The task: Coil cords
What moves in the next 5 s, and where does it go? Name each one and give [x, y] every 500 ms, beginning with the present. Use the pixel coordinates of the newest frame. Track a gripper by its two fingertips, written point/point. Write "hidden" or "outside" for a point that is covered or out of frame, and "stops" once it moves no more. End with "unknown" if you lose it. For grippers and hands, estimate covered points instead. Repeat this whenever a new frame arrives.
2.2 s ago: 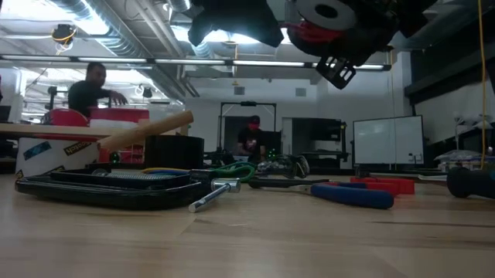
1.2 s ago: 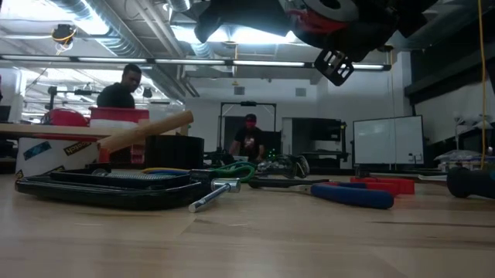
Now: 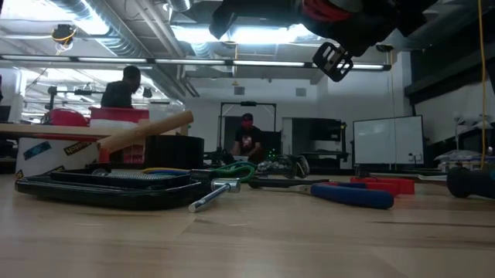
spool of red wire: [331, 3] [331, 4] [319, 56] [328, 97] [336, 138] [341, 163] [338, 164] [337, 163] [336, 164] [340, 166] [346, 169]
robot's left gripper: [302, 19]/[302, 18] [301, 22]/[301, 22] [295, 65]/[295, 65] [299, 121]/[299, 121] [315, 146]/[315, 146] [316, 145]/[316, 145] [315, 147]/[315, 146] [310, 152]/[310, 152] [305, 151]/[305, 151] [283, 127]/[283, 127] [266, 108]/[266, 108]
robot's right gripper: [332, 37]/[332, 38] [333, 39]/[333, 39] [319, 80]/[319, 80] [324, 131]/[324, 131] [345, 157]/[345, 157] [362, 177]/[362, 177] [355, 179]/[357, 182] [354, 177]/[360, 185] [355, 178]/[361, 186] [362, 178]/[370, 186] [365, 177]/[374, 184]

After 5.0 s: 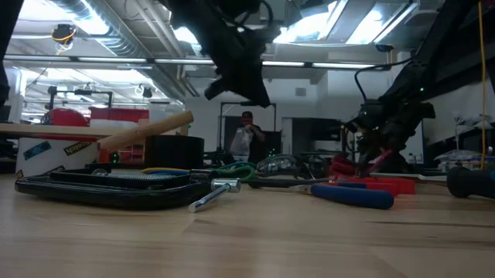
robot's left gripper: [266, 108]/[266, 108] [260, 76]/[260, 76] [237, 27]/[237, 27] outside outside outside outside [99, 5]/[99, 5] [150, 39]/[150, 39] [163, 54]/[163, 54] [164, 57]/[164, 57]
robot's right gripper: [365, 177]/[374, 184] [369, 171]/[378, 178] [361, 136]/[366, 144] [375, 58]/[375, 68] outside/[421, 12] [428, 21]/[423, 34] [420, 23]/[415, 35] outside outside outside outside

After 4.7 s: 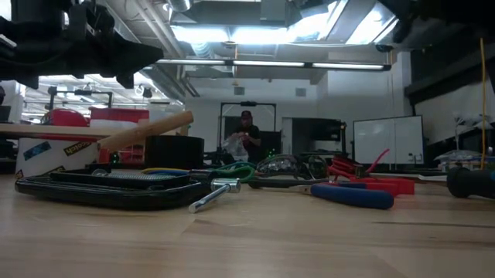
Scotch packing tape dispenser: [60, 158] [60, 158] [60, 158] [60, 158] [54, 158] [46, 158] [37, 158] stops
robot's left gripper: [164, 55]/[164, 55] [164, 58]/[164, 58] [163, 68]/[163, 68] [163, 69]/[163, 69] [159, 96]/[159, 96] [136, 143]/[136, 143] [126, 133]/[126, 133] [133, 98]/[133, 98] [132, 70]/[132, 70] stops
robot's right gripper: outside [370, 6]/[363, 18] [374, 53]/[367, 64] [382, 95]/[375, 103] [396, 139]/[390, 144] [402, 149]/[396, 154] [395, 118]/[389, 124] [395, 86]/[388, 94] [398, 68]/[390, 77] stops

